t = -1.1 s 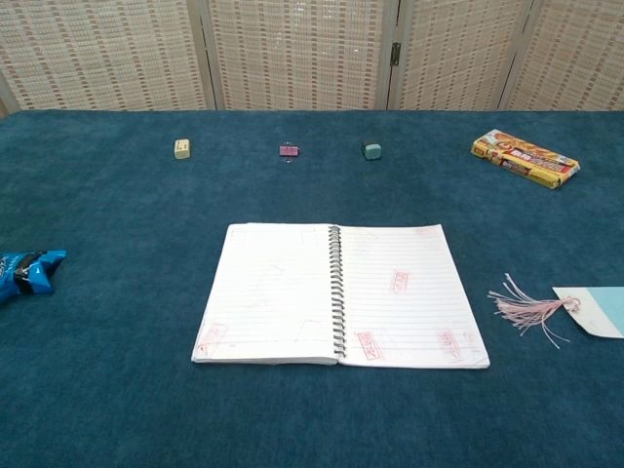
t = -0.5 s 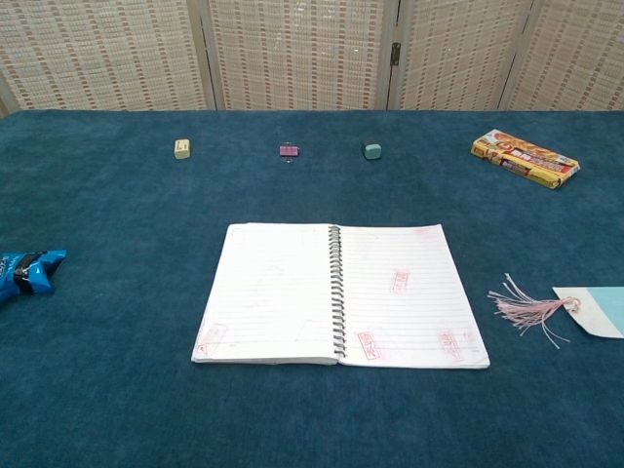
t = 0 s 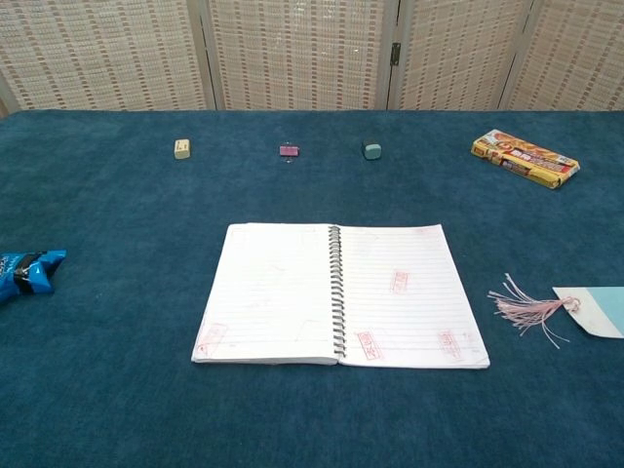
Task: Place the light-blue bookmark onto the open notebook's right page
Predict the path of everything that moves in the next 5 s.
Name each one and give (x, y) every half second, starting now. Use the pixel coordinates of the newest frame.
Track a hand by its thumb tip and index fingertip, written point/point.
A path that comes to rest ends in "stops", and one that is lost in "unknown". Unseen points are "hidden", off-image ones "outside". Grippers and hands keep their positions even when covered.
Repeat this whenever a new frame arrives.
light-blue bookmark with pink tassel: (597, 311) (597, 311) (597, 311) (597, 312) (595, 306) (566, 258) (469, 259) (429, 302) (437, 320) (415, 331) (415, 331)
right robot hand: outside outside outside outside outside (602, 265)/(554, 214) (512, 262)/(457, 211) (479, 290)/(412, 245) (480, 291)/(410, 265) (449, 290)/(379, 266) (456, 269)/(383, 219)

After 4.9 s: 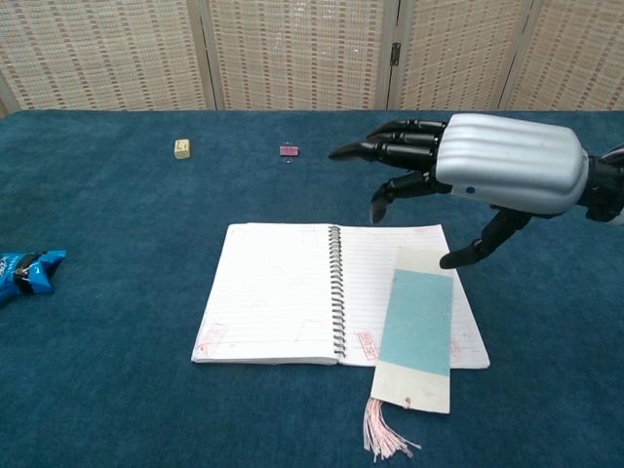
light-blue bookmark with pink tassel: (415, 331) (415, 331) (415, 331) (415, 331) (416, 331) (417, 329) (391, 311) (380, 309) (386, 299) stops
right robot hand: (443, 262)/(375, 220) (507, 297)/(411, 215) (533, 371)/(426, 314) (490, 392)/(388, 349) (464, 391)/(373, 353) (452, 380)/(378, 351) (430, 356)/(355, 333) (424, 349)/(348, 336) (429, 340)/(356, 324) (432, 337)/(350, 319) (444, 324)/(346, 287)

